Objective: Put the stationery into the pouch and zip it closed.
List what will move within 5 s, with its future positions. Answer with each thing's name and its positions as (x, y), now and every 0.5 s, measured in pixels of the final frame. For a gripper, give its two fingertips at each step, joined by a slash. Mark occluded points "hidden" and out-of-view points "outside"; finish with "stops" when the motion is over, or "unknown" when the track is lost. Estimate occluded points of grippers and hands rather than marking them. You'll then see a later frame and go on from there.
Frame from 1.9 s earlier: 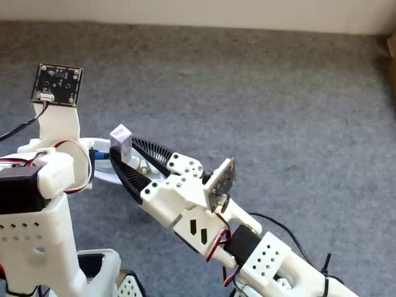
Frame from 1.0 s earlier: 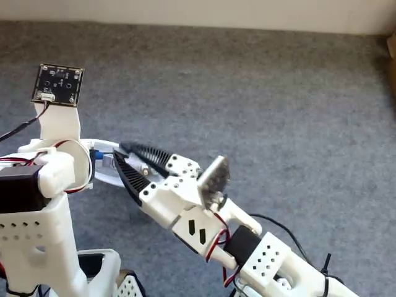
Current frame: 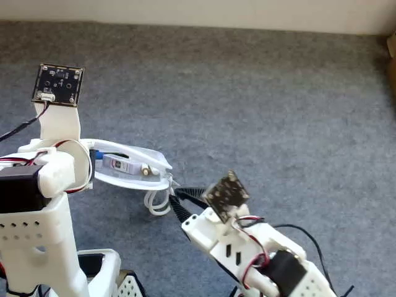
translucent zip pouch: (121, 165) (121, 166) (121, 166) (122, 167) (123, 168) (128, 166) (156, 159) (186, 160) (172, 144) (132, 152) (141, 148)
lilac eraser: (121, 164) (121, 165) (121, 165) (121, 167) (120, 169) (125, 166) (152, 156) (185, 154) (175, 142) (134, 143) (137, 153)
blue pen: (106, 155) (106, 157) (106, 156) (106, 156) (106, 157) (105, 157) hidden hidden (168, 118) hidden (129, 133)
green and white glue stick: (136, 165) (136, 166) (135, 167) (135, 169) hidden hidden (160, 153) (193, 154) (184, 148) (142, 151) (147, 158)
wooden pencil: (136, 167) (136, 168) (136, 169) (135, 172) (134, 175) (138, 174) (162, 166) (188, 168) (181, 158) (138, 164) (144, 168)
pastel pen: (144, 168) (144, 170) (144, 170) (144, 172) hidden hidden (170, 169) (195, 170) (188, 160) (145, 167) (152, 171)
left gripper: (72, 160)/(90, 161) (72, 161)/(90, 163) (72, 161)/(90, 163) (72, 161)/(90, 163) (73, 161)/(91, 162) (82, 156)/(100, 159) (126, 138)/(148, 148) (163, 131)/(186, 148) (148, 118)/(168, 132) (108, 125)/(127, 141) (116, 121)/(134, 135)
right gripper: (170, 196)/(174, 190) (162, 192)/(183, 172) (155, 192)/(173, 169) (154, 192)/(164, 177) (156, 197)/(165, 187) (162, 205)/(170, 198) (182, 216)/(189, 209) (190, 214)/(198, 207) (179, 198)/(190, 191) (154, 206)/(163, 197) (166, 198)/(174, 191)

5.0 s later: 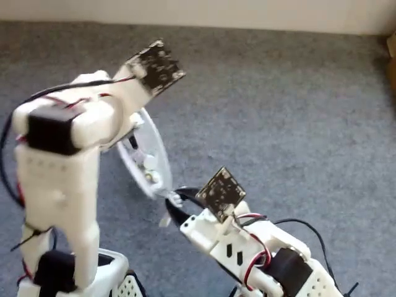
translucent zip pouch: (141, 148) (176, 144) (210, 142) (209, 142) (209, 141) (209, 140) (209, 141) (206, 139) (202, 137) (199, 134) (198, 132)
lilac eraser: (137, 153) hidden hidden (187, 144) hidden (187, 141) (186, 142) (185, 140) (184, 136) (183, 133) (180, 133)
blue pen: (129, 133) hidden hidden (205, 129) (205, 128) (204, 127) (203, 128) (202, 128) (201, 128) (200, 127) (198, 124)
green and white glue stick: (147, 158) hidden (176, 150) (177, 152) hidden (178, 150) (177, 149) (178, 147) (180, 144) (180, 141) (178, 140)
wooden pencil: (144, 168) hidden hidden (179, 159) hidden hidden hidden hidden hidden (183, 147) (179, 145)
pastel pen: (152, 171) hidden hidden hidden hidden hidden hidden hidden hidden (177, 152) (174, 151)
left gripper: (116, 121)/(134, 135) (158, 121)/(182, 136) (189, 116)/(214, 132) (176, 112)/(205, 128) (166, 140)/(190, 164) (182, 157)/(198, 181) (199, 156)/(210, 174) (201, 153)/(210, 166) (202, 152)/(207, 159) (200, 149)/(204, 155) (197, 147)/(200, 153)
right gripper: (166, 198)/(174, 191) (196, 188)/(205, 181) (200, 180)/(210, 177) (204, 182)/(213, 178) (206, 180)/(213, 176) (206, 179)/(214, 175) (208, 178)/(216, 173) (216, 169)/(224, 164) (227, 154)/(235, 150) (238, 142)/(246, 139) (250, 133)/(257, 130)

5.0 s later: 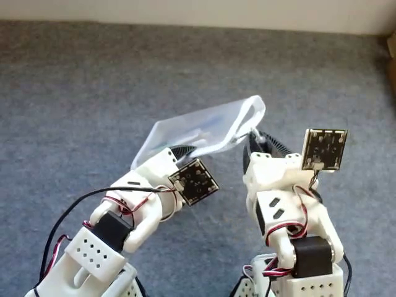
translucent zip pouch: (198, 132) (197, 132) (198, 134) (198, 136) (194, 139) (192, 144) (191, 146) (187, 147) (184, 150) (184, 154) (184, 158)
lilac eraser: (180, 133) (178, 132) (179, 135) (180, 137) (178, 139) (177, 141) (175, 143) (172, 144) (170, 149) (169, 152) (167, 155)
blue pen: (198, 124) (197, 124) (196, 123) (194, 123) (192, 126) (192, 129) (193, 131) (191, 133) (187, 137) (187, 141) (187, 146)
green and white glue stick: (178, 140) (176, 139) (173, 144) (171, 149) (169, 151) (166, 153) (165, 153) (162, 155) (159, 160) (157, 162) (155, 165)
wooden pencil: (179, 145) (178, 145) (177, 151) (175, 156) (170, 158) (169, 158) (168, 159) (165, 161) (162, 166) hidden hidden
pastel pen: (174, 151) (172, 150) (175, 156) (176, 161) (170, 162) (166, 163) (165, 164) (163, 165) hidden hidden hidden
left gripper: (197, 147)/(200, 153) (194, 148)/(198, 153) (190, 150)/(204, 163) (191, 154)/(214, 175) (199, 158)/(217, 177) (202, 157)/(211, 170) (201, 158)/(205, 164) (195, 159)/(200, 165) (188, 164)/(192, 170) (183, 166)/(188, 174) (178, 168)/(185, 178)
right gripper: (250, 133)/(257, 130) (244, 135)/(252, 132) (235, 142)/(243, 140) (226, 149)/(234, 147) (215, 157)/(224, 154) (208, 166)/(217, 163) (214, 158)/(223, 155) (233, 136)/(243, 132) (247, 125)/(259, 121) (255, 127)/(279, 125) (262, 128)/(299, 129)

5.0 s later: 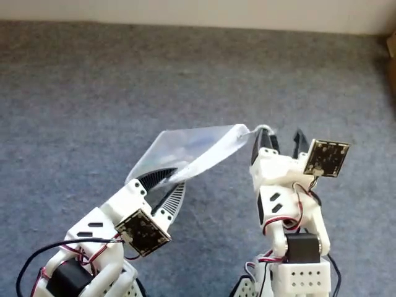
translucent zip pouch: (184, 158) (179, 178) (174, 197) (165, 196) (160, 192) (158, 190) (157, 187) (161, 194) (161, 192) (162, 193) (168, 175)
lilac eraser: (167, 155) (163, 161) (159, 168) (146, 165) (138, 161) (135, 159) (132, 157) (139, 163) (139, 161) (139, 161) (142, 159)
blue pen: (187, 146) (183, 160) (178, 174) (164, 168) (155, 163) (152, 160) (148, 158) (157, 163) (164, 164) (163, 166) (164, 160)
green and white glue stick: (155, 165) (155, 171) (155, 178) (142, 175) (134, 172) (131, 171) (129, 170) (136, 174) (136, 173) (136, 173) (142, 171)
wooden pencil: hidden hidden (162, 194) (149, 190) (142, 187) (140, 186) (137, 184) (144, 191) (144, 188) (143, 188) hidden
pastel pen: hidden hidden (156, 202) (145, 198) (138, 197) (136, 196) (134, 196) (137, 200) (137, 198) (137, 199) hidden
left gripper: (178, 168)/(185, 178) (155, 160)/(172, 169) (133, 153)/(160, 160) (105, 164)/(130, 167) (95, 171)/(116, 173) (99, 173)/(116, 175) (103, 175)/(117, 177) (103, 175)/(117, 177) (103, 175)/(117, 177) (139, 165)/(151, 174) (153, 172)/(174, 183)
right gripper: (262, 128)/(299, 129) (248, 156)/(283, 147) (233, 184)/(268, 165) (227, 195)/(261, 181) (226, 195)/(266, 185) (229, 191)/(279, 182) (231, 186)/(292, 179) (235, 196)/(285, 186) (233, 190)/(282, 183) (226, 193)/(272, 184) (220, 179)/(266, 176)

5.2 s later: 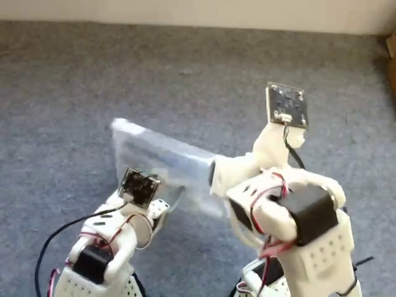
translucent zip pouch: (171, 168) (171, 172) (172, 176) (173, 180) (174, 186) (174, 189) stops
lilac eraser: (144, 158) (146, 157) (149, 155) (151, 155) (153, 157) stops
blue pen: (165, 158) hidden hidden hidden hidden (173, 178) stops
left gripper: (158, 175)/(184, 187) (158, 166)/(187, 177) (158, 156)/(191, 168) (163, 160)/(195, 173) (172, 172)/(199, 187) (169, 174)/(195, 188) (127, 158)/(161, 163) (89, 163)/(111, 164) (91, 179)/(100, 180) (101, 189)/(106, 190) (105, 193)/(110, 194)
right gripper: (217, 173)/(263, 172) (217, 176)/(263, 174) (218, 178)/(264, 176) (215, 181)/(262, 178) (211, 184)/(257, 180) (216, 188)/(261, 184) (232, 190)/(273, 185) (241, 191)/(274, 185) (244, 196)/(264, 192) (242, 201)/(254, 198) (239, 205)/(248, 203)

